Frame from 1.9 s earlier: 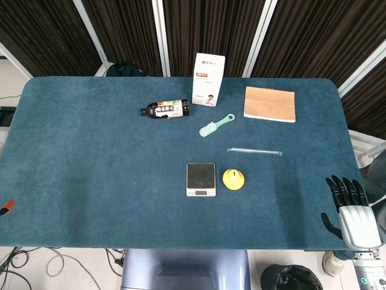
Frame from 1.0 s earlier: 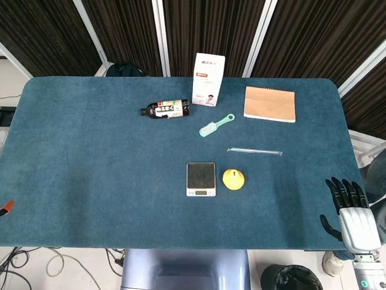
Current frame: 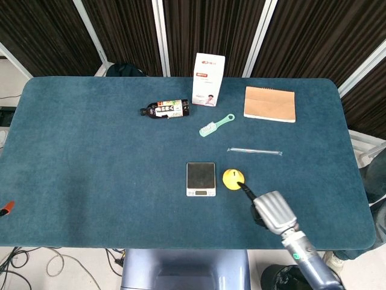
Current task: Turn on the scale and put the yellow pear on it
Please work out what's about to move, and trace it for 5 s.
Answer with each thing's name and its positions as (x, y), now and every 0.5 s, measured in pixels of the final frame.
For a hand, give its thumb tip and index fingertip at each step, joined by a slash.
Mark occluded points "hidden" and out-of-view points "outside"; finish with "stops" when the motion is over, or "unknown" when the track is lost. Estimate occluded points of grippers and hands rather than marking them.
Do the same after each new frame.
right robot hand: (254, 209)/(238, 182) (222, 214)/(207, 191) (206, 215)/(192, 193) (202, 213)/(188, 193) (201, 212)/(187, 192) (202, 212)/(189, 193) (203, 212)/(190, 193) (203, 212)/(190, 193) (203, 212)/(190, 193) (202, 212)/(189, 193) (200, 197)/(190, 170)

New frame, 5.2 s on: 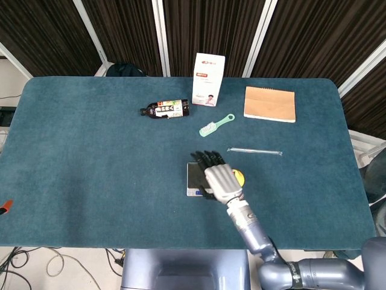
yellow pear: (233, 179) (233, 179) (233, 179) (232, 180) (229, 177) (220, 172) (206, 172) (201, 173) stops
right robot hand: (200, 187)/(191, 154) (223, 184)/(217, 149) (230, 188)/(230, 155) (230, 190)/(231, 159) (226, 186)/(225, 163) (217, 181)/(214, 161) (202, 181)/(200, 160) (198, 182)/(197, 161) (197, 188)/(197, 150) (227, 185)/(228, 143) (281, 208)/(284, 167)

